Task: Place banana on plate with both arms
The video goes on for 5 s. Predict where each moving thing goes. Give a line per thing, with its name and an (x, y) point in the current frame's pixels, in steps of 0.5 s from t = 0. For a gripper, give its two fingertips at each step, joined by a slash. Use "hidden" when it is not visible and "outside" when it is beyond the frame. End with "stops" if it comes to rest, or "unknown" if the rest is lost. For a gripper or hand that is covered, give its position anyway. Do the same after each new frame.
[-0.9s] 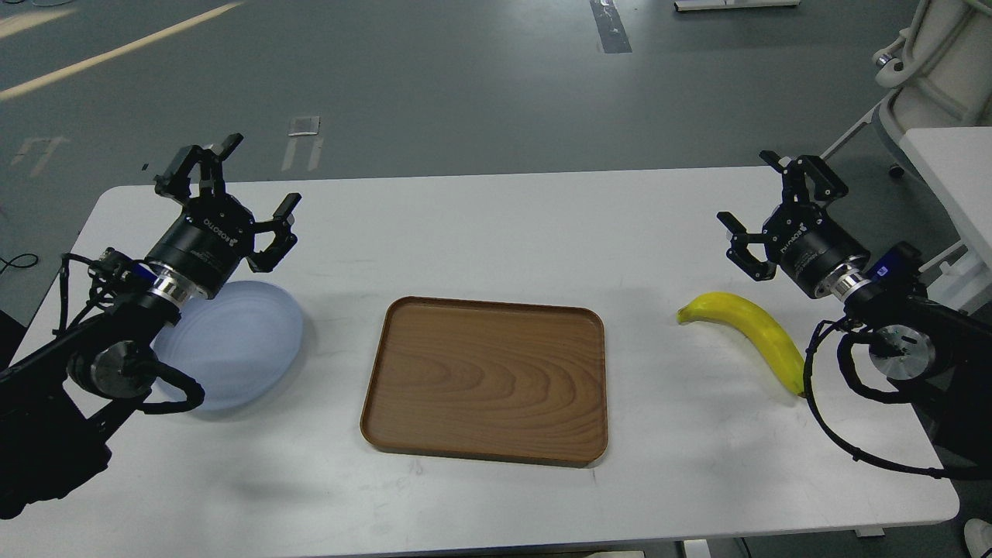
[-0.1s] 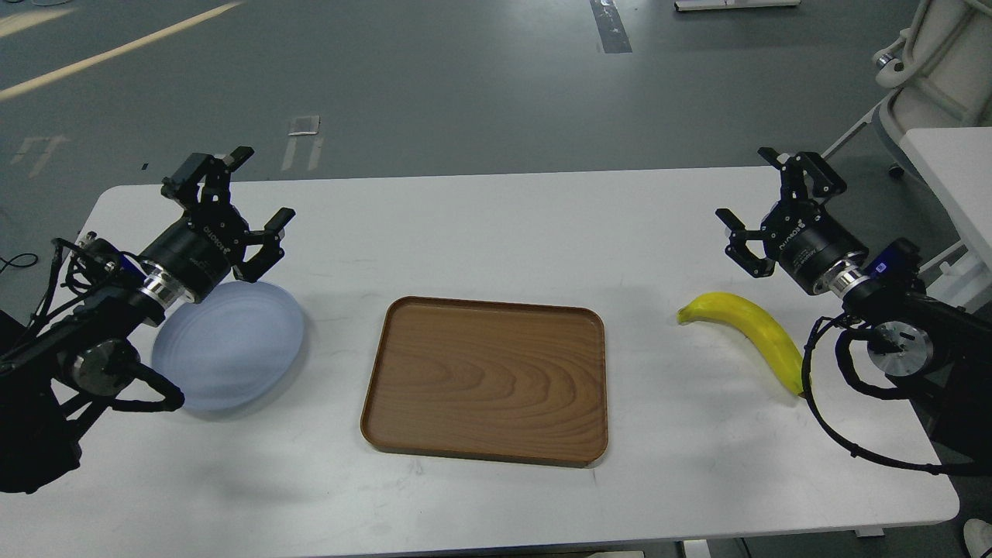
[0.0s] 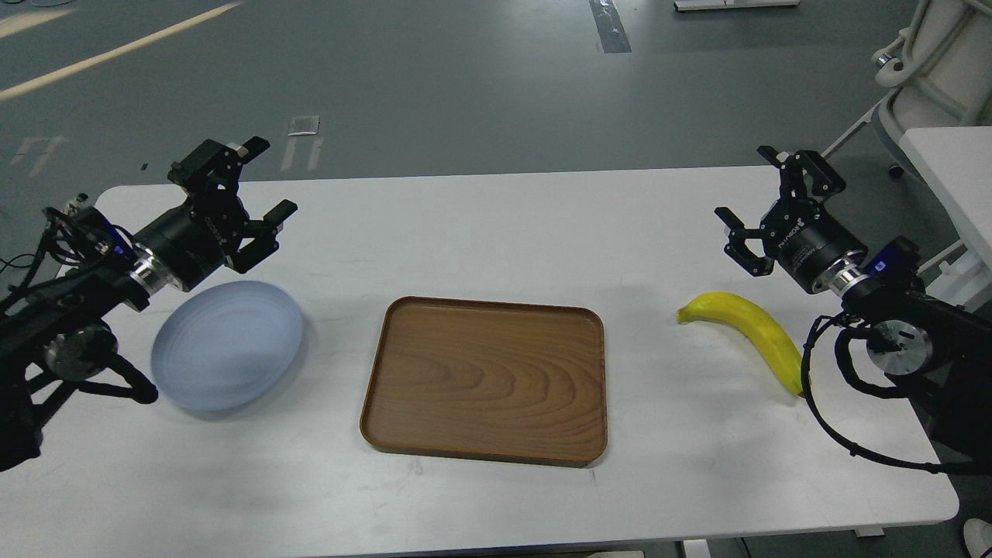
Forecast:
light blue plate: (228, 346) (228, 346) (228, 346) (228, 346) (230, 342) (355, 291) (513, 319) (534, 352) (532, 367) stops
robot's left gripper: (256, 127)/(284, 186) (236, 246)/(190, 244) (197, 321)/(146, 318) (169, 341)/(169, 341) (166, 324)/(166, 324) (257, 216)/(257, 216) (489, 271)/(489, 271) (492, 305)/(492, 305) (503, 323)/(462, 302) (452, 113)/(427, 152) (227, 105)/(277, 162)
robot's right gripper: (765, 149)/(723, 206) (757, 151)/(715, 208) (757, 153)/(715, 209) (756, 156)/(715, 212) (754, 157)/(713, 213) (760, 154)/(718, 211) (772, 148)/(730, 206) (801, 145)/(758, 203) (801, 146)/(757, 204) (813, 140)/(769, 198) (779, 173)/(766, 230)

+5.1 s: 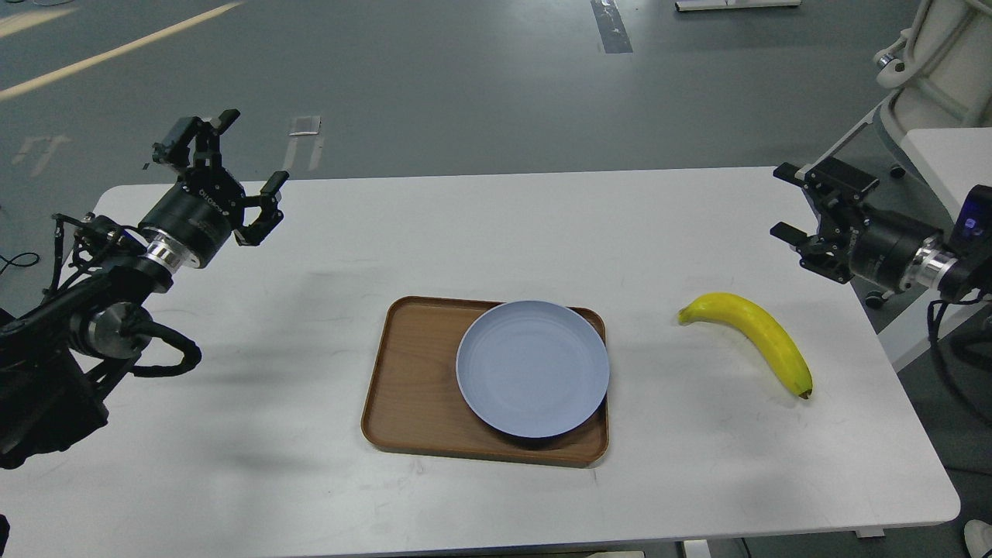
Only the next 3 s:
yellow banana: (753, 333) (753, 333) (753, 333) (738, 280) (603, 274) (548, 313) (536, 343)
robot's right gripper: (784, 169)/(782, 224) (764, 316)/(814, 310) (757, 331)/(761, 330) (762, 309)/(762, 309) (607, 259)/(607, 259) (546, 346)/(562, 333) (536, 276)/(580, 261)

